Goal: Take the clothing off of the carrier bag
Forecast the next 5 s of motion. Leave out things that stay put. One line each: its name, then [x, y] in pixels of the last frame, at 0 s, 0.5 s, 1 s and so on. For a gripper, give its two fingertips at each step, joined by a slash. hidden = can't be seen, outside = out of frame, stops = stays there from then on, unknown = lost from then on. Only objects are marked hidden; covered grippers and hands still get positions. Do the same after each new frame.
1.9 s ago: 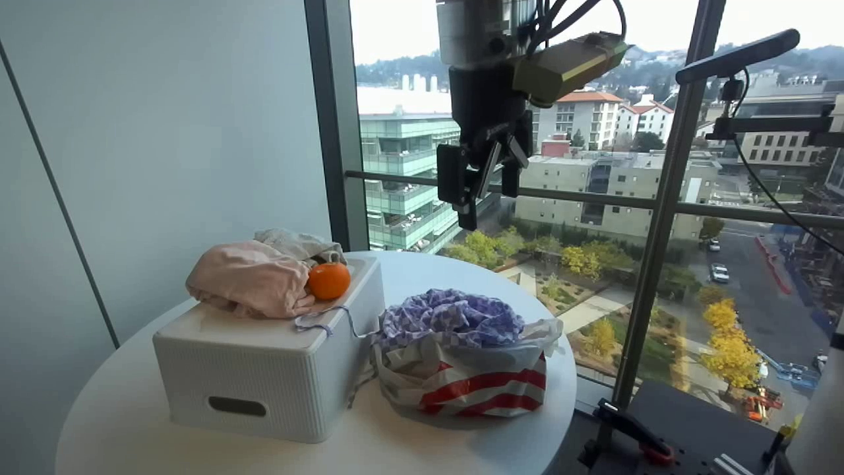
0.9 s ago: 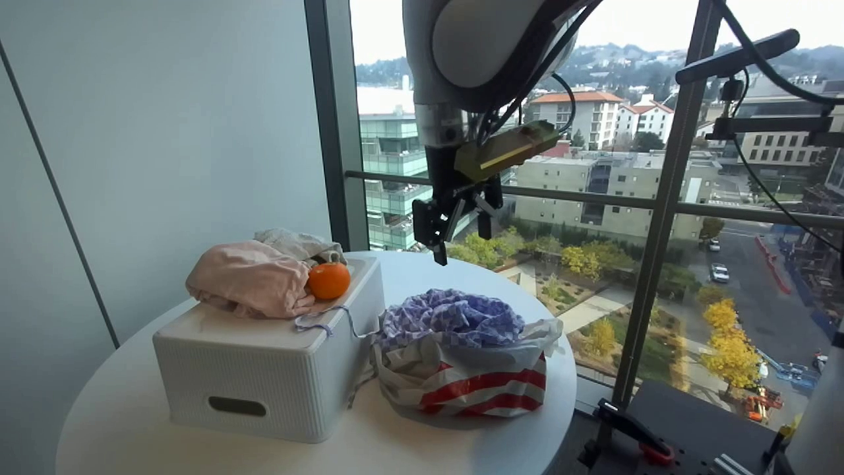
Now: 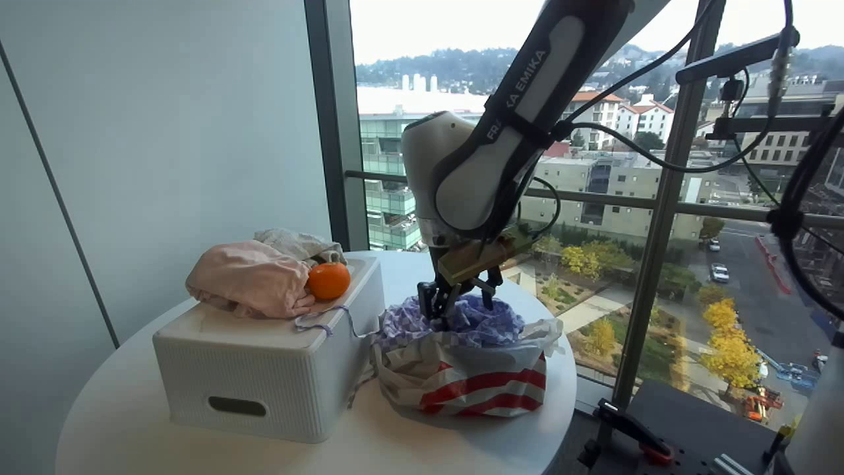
purple checkered garment: [448, 323] [448, 324] [448, 325] [445, 308] [443, 279] [415, 204] [331, 128] [268, 131] [232, 179] [235, 209] [257, 232]
gripper: [486, 308]/[447, 329] [477, 314]/[443, 331] [460, 321]/[447, 327] [454, 313]/[450, 314] [444, 231]/[440, 232] [424, 109]/[420, 110] outside outside [180, 18]/[176, 21] [236, 88]/[233, 91] [283, 152]/[280, 155]

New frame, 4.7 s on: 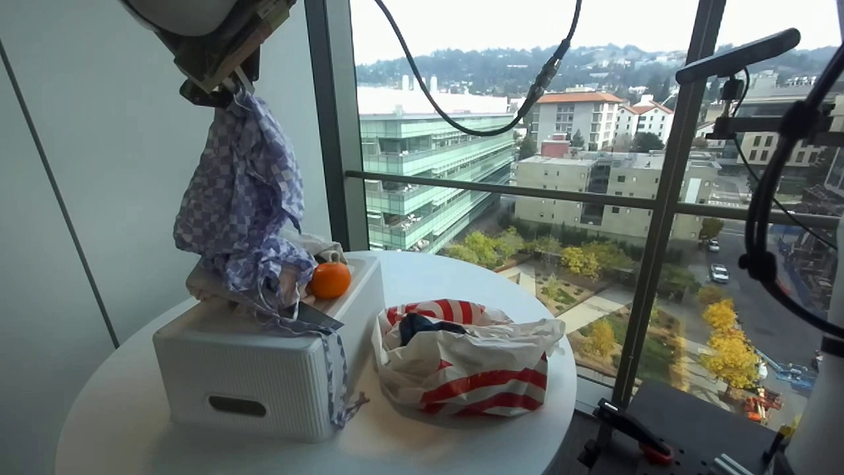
purple checkered garment: [245, 215] [263, 240] [266, 246] [268, 250] stops
dark navy garment: [450, 350] [450, 350] [450, 350] [450, 350] [450, 350] [450, 350] [450, 350] [451, 351] [453, 352] [455, 351] [455, 325]
gripper: [252, 103]/[249, 106] [290, 177]/[288, 179] [295, 217]/[281, 228] [320, 149]/[278, 165] [428, 164]/[389, 183] [469, 262]/[433, 286] [458, 306]/[423, 327] [458, 326]/[423, 346] [451, 340]/[431, 350] [446, 341]/[442, 343] [449, 303]/[445, 305]

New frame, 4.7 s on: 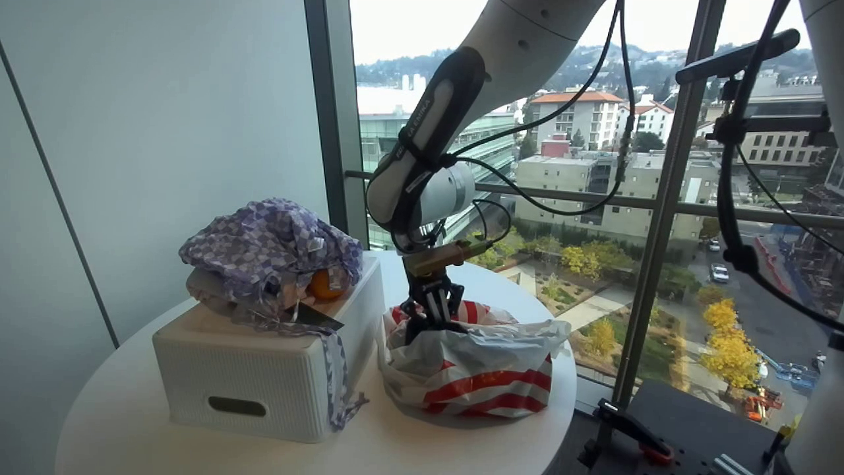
dark navy garment: [455, 351] [455, 313] [460, 237] [413, 131] [286, 56] [204, 84] [249, 153] [267, 189] [271, 204] [275, 217] [278, 231]
white and red carrier bag: [470, 360] [463, 345] [458, 331] stops
gripper: [447, 339]/[442, 341] [451, 270]/[447, 272] [451, 166]/[446, 168] [421, 28]/[415, 30] outside outside [237, 46]/[233, 50] [273, 120]/[270, 124] [289, 198]/[285, 202] [295, 227]/[284, 237] [308, 159]/[274, 183]

